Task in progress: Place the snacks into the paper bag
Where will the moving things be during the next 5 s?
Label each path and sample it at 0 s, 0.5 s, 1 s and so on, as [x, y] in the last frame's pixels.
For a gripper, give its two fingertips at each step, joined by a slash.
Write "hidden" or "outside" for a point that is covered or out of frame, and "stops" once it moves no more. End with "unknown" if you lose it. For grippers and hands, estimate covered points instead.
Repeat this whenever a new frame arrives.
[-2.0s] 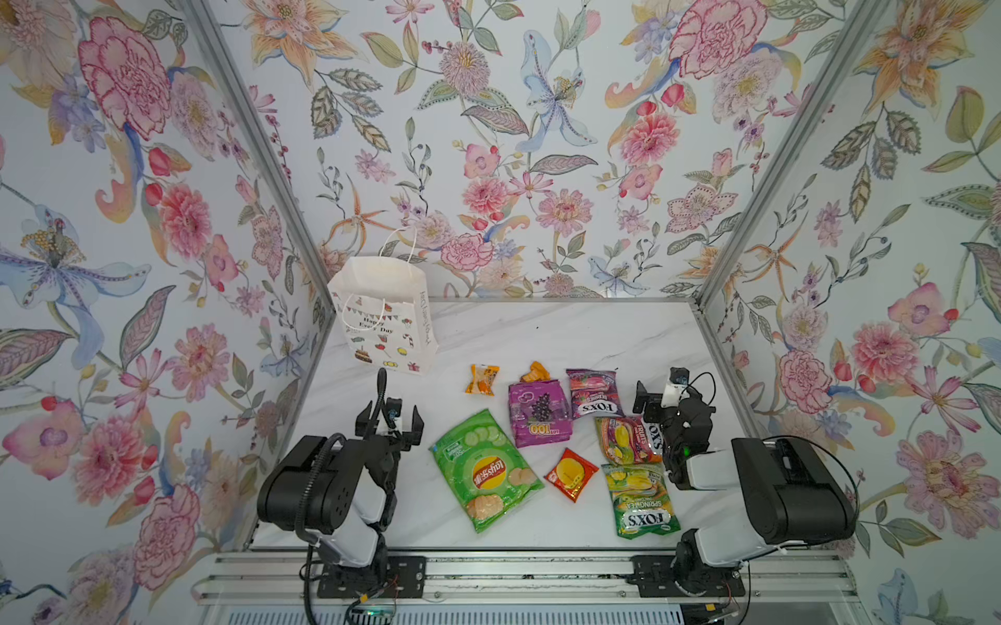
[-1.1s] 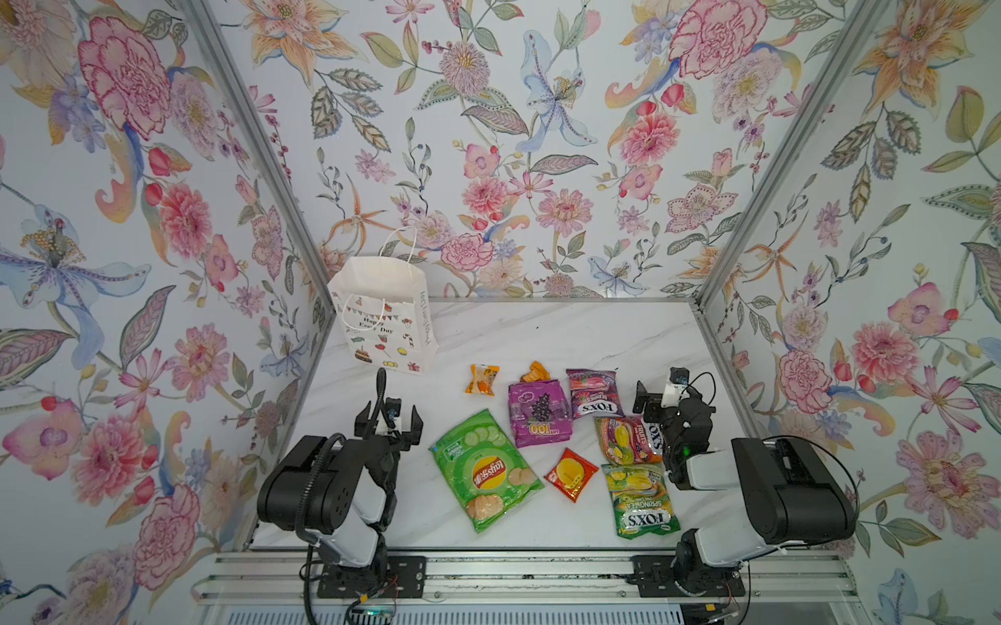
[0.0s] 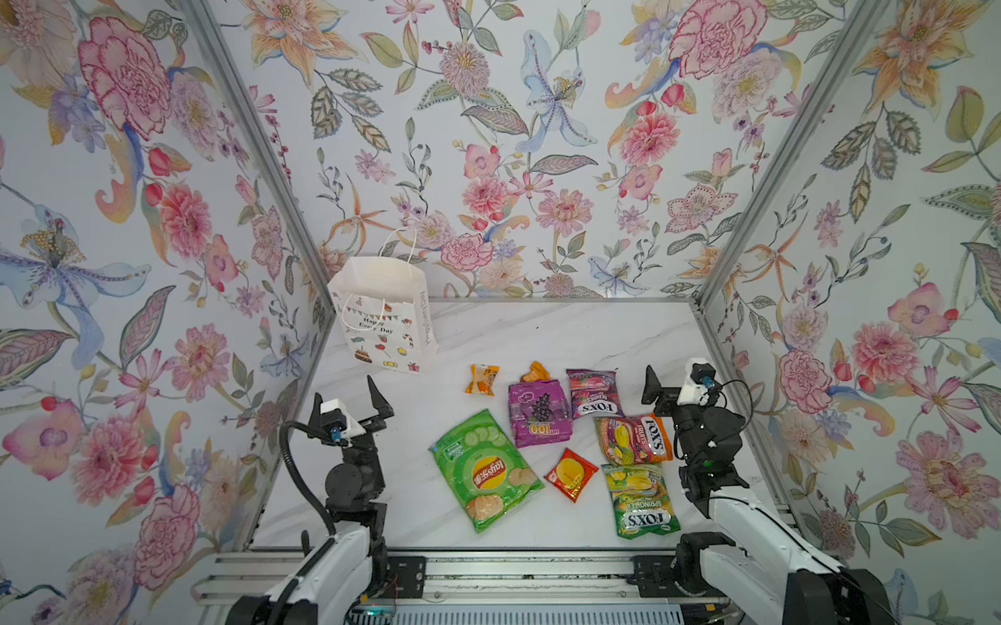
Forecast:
white paper bag: [383, 314] [383, 314] [383, 314] [383, 314] [385, 306] [407, 304] [453, 313] [472, 332] [478, 346] [475, 350] [467, 350]
robot's left gripper: [321, 393]/[369, 378] [351, 375]/[392, 365] [379, 350]/[418, 347] [388, 321]/[428, 313] [391, 309]/[416, 304] [401, 319]/[403, 318] [433, 346]/[434, 347] [454, 373]/[455, 374] [461, 386]/[462, 386] [466, 388]/[467, 389] [446, 380]/[486, 391]
robot's right gripper: [648, 368]/[692, 368] [661, 366]/[695, 377] [642, 379]/[672, 388] [632, 381]/[663, 386] [628, 382]/[659, 387] [620, 378]/[652, 383] [533, 361]/[567, 358] [497, 352]/[532, 355] [504, 350]/[526, 353] [511, 352]/[515, 352] [509, 352]/[510, 352]

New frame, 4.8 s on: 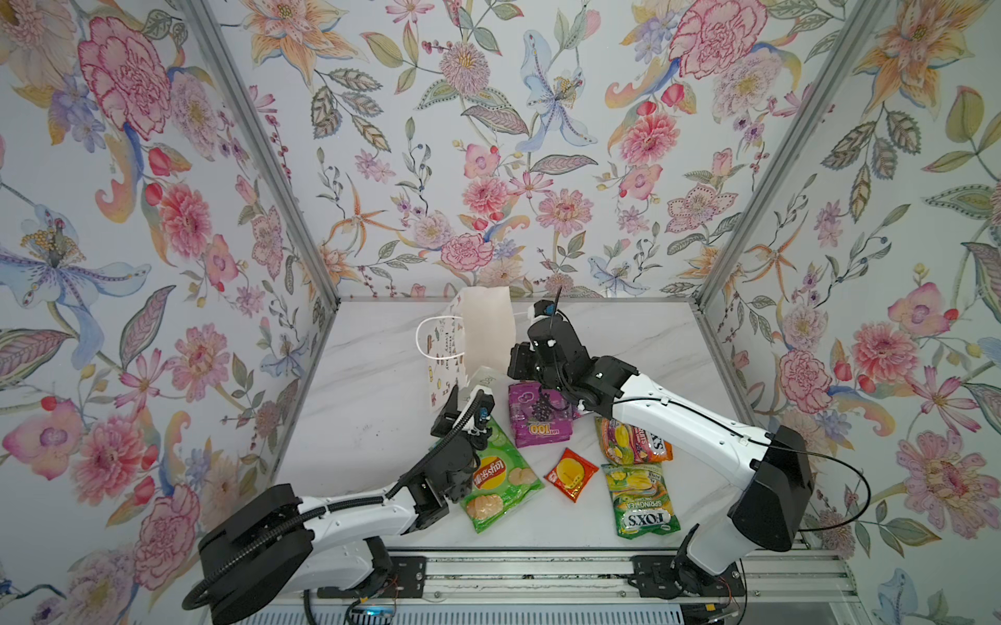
white paper bag: [471, 348] [461, 352] [452, 356] [442, 356] [433, 353] [437, 352] [433, 351] [421, 344] [400, 334] [404, 336] [408, 339]
robot's left gripper: [457, 387]/[477, 393] [432, 345]/[477, 347] [419, 359]/[461, 357] [402, 364]/[440, 358] [397, 357]/[437, 349] [401, 371]/[435, 364] [410, 368]/[419, 367] [393, 356]/[394, 356] [364, 337]/[366, 336] [365, 337]/[366, 337] [373, 339]/[375, 339]
robot's right gripper: [512, 352]/[513, 352] [500, 353]/[501, 353] [491, 357]/[492, 357] [488, 358]/[489, 358] [486, 358]/[487, 358] [485, 359]/[486, 358] [479, 363]/[480, 362] [459, 368]/[490, 356] [515, 409]/[546, 410] [511, 468]/[540, 481] [502, 489]/[529, 506]

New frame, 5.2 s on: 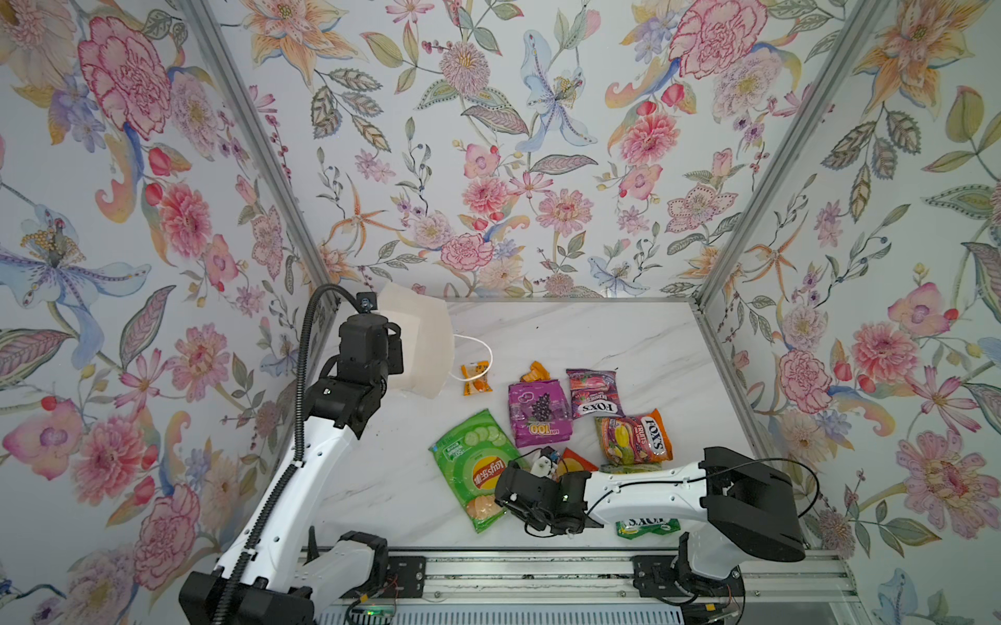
white paper bag: [410, 341] [411, 342] [413, 342] [413, 342] [416, 344] [423, 348] [433, 352] [441, 357] [451, 362] [466, 372] [463, 381]
green Lay's chips bag: [485, 469] [477, 462] [478, 452] [490, 422] [525, 375] [543, 322] [494, 323] [473, 354] [475, 363] [475, 375] [477, 387]
robot's left gripper: [375, 339]/[377, 339] [377, 341]/[378, 341] [378, 342]/[379, 342] [378, 341]/[379, 341] [382, 332]/[383, 332] [398, 330]/[399, 330] [413, 334]/[414, 335] [426, 337]/[428, 337] [438, 345]/[439, 345] [446, 355]/[447, 355] [435, 362]/[437, 362]
robot's right gripper: [498, 491]/[522, 506] [504, 493]/[505, 493] [505, 461]/[506, 461] [501, 426]/[502, 426] [540, 388]/[541, 388] [569, 319]/[570, 318] [512, 323]/[512, 323] [492, 349]/[492, 348] [487, 349]/[488, 349] [486, 354]/[487, 354] [487, 367]/[488, 366]

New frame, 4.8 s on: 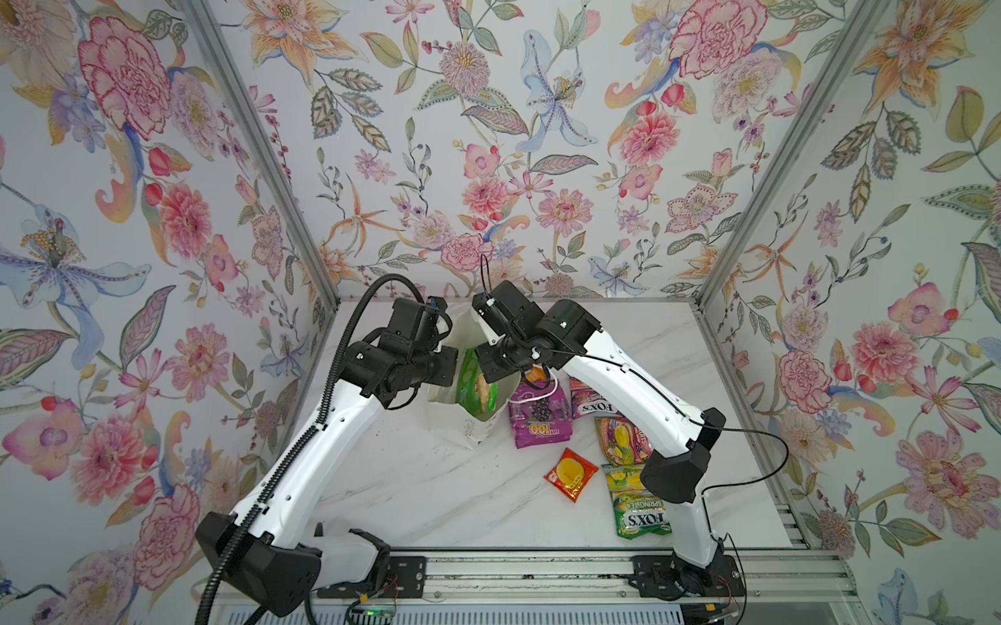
white paper bag: [466, 380] [457, 384] [443, 381] [429, 375] [416, 370] [413, 366] [417, 365] [411, 358] stops
green Lay's chips bag: [479, 384] [475, 393] [462, 398] [446, 387] [431, 376] [427, 372] [433, 370] [426, 361] stops
robot's left gripper: [445, 361]/[446, 361] [427, 366]/[428, 366] [421, 365]/[423, 365] [401, 363]/[402, 363] [384, 363]/[385, 363] stops
robot's right gripper: [487, 363]/[488, 363] [481, 367]/[483, 366] [468, 357]/[484, 350] [485, 336]/[519, 323] [538, 351]/[578, 343] [550, 399]/[588, 401] [535, 427]/[570, 431] [501, 447]/[532, 445] [510, 424]/[541, 412] [494, 435]/[520, 413] [504, 436]/[522, 417]

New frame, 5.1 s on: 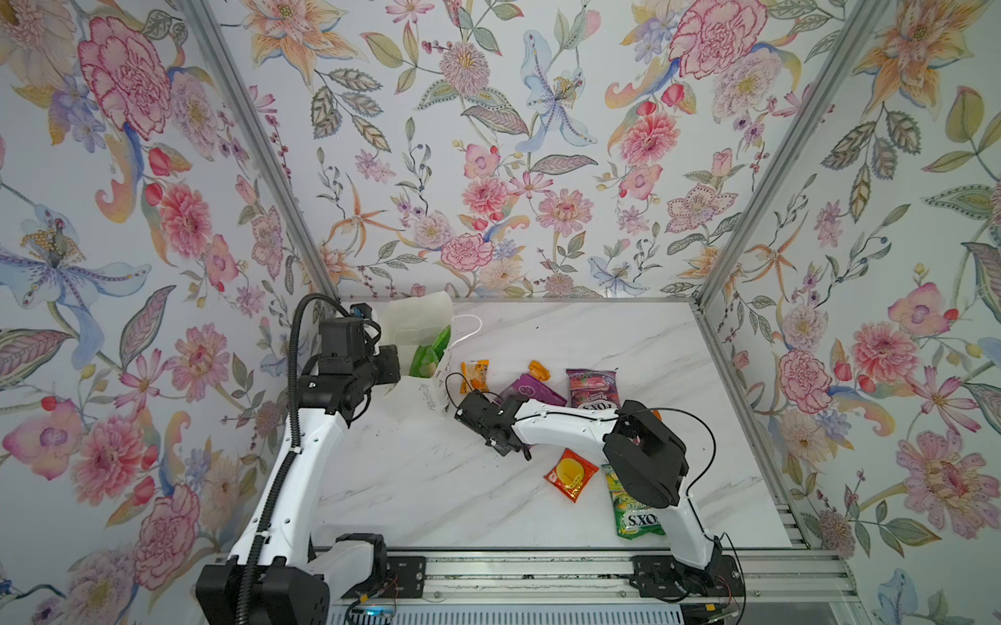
white paper bag: [413, 358] [413, 358] [417, 358] [426, 359] [427, 361] [428, 361] [431, 361] stops
green Lay's chips bag: [427, 361] [427, 361] [430, 362] [435, 367] [432, 367] [433, 370] [434, 373] [435, 376] [437, 378] stops
purple grape candy packet: [529, 408] [527, 415] [526, 407] [536, 371] [538, 319] [490, 294] [461, 319] [440, 343] [439, 348] [436, 358] [437, 369]
robot's left gripper: [387, 356]/[389, 356] [388, 357]/[389, 356] [390, 355]/[391, 355] [397, 349]/[398, 348] [399, 349]/[400, 349] [400, 347]/[401, 347] [403, 346]/[404, 346] [408, 346]/[409, 346] [414, 345]/[415, 345] stops
robot's right gripper: [505, 435]/[522, 418] [516, 426]/[518, 425] [522, 413]/[524, 412] [538, 369]/[540, 369] [541, 319]/[543, 319] [495, 288]/[497, 289] [447, 330]/[448, 330] [441, 340]/[443, 341] [439, 340]/[440, 341] [432, 353]/[434, 354] [434, 349]/[440, 351]

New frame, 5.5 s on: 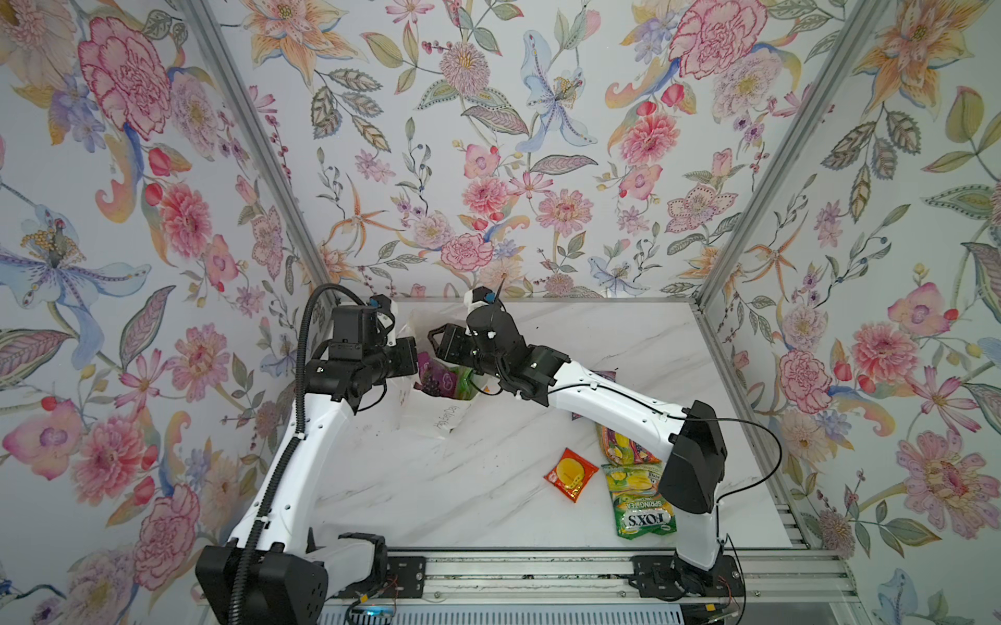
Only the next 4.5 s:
white paper bag: [435, 372] [440, 375] [438, 373] [436, 374] [438, 369] [447, 356] [499, 356] [511, 358] [508, 379] [504, 399]
green Lay's chips bag: [444, 386] [449, 386] [449, 386] [446, 385] [446, 379] [454, 366] [505, 366] [518, 367] [514, 384] [510, 401]
purple grape candy packet: [438, 380] [433, 384] [433, 384] [431, 384] [432, 379] [438, 367] [490, 366] [502, 367] [498, 383] [493, 398]
small orange snack packet: hidden [475, 377] [475, 377] [476, 377] [478, 376] [480, 375] [533, 377] [547, 378] stops
small orange wrapped candy: hidden hidden [535, 373] [535, 373] [535, 373] [535, 373] [549, 372] [563, 372] stops
robot's left gripper: [415, 351]/[416, 351] [411, 352]/[412, 351] [408, 351]/[409, 351] [407, 351]/[408, 351] [410, 346]/[411, 346] [424, 331]/[425, 331] [475, 331]/[476, 331] [483, 334]/[484, 334] [474, 362]/[475, 362] [471, 375]/[472, 375]
robot's right gripper: [429, 334]/[445, 339] [440, 317]/[464, 319] [474, 313]/[506, 312] [472, 353]/[500, 348] [474, 341]/[478, 341] [492, 326]/[494, 326] [546, 326]/[548, 326] [557, 329]/[558, 329] [541, 349]/[543, 349] [526, 360]/[548, 356]

